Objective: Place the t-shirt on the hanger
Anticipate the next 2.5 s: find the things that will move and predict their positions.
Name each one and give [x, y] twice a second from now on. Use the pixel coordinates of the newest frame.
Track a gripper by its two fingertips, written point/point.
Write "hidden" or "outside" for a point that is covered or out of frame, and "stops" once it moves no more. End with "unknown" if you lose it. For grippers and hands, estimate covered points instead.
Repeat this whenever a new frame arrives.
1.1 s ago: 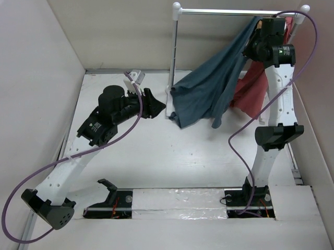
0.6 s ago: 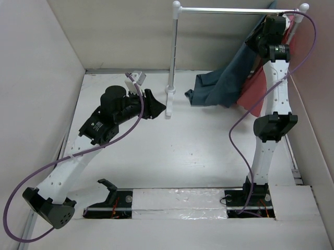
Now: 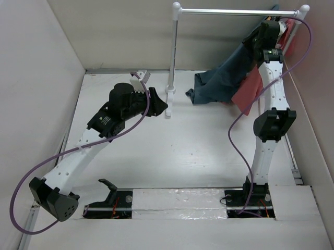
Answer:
blue t-shirt: [230, 77] [228, 81] [222, 77] [227, 78] [228, 80] [229, 83]
wooden hanger: [262, 30] [255, 42] [247, 42] [253, 33] [251, 34] [249, 38]
robot's left gripper: [161, 104]/[167, 105] [162, 100]/[169, 100] [163, 96]/[170, 97] [163, 100]/[171, 101] [156, 103]/[164, 105] [151, 103]/[161, 105]
robot's right gripper: [244, 39]/[246, 41] [241, 45]/[245, 49] [244, 47]/[245, 47] [249, 46]/[250, 47] [250, 38]/[251, 39] [241, 45]/[252, 52]

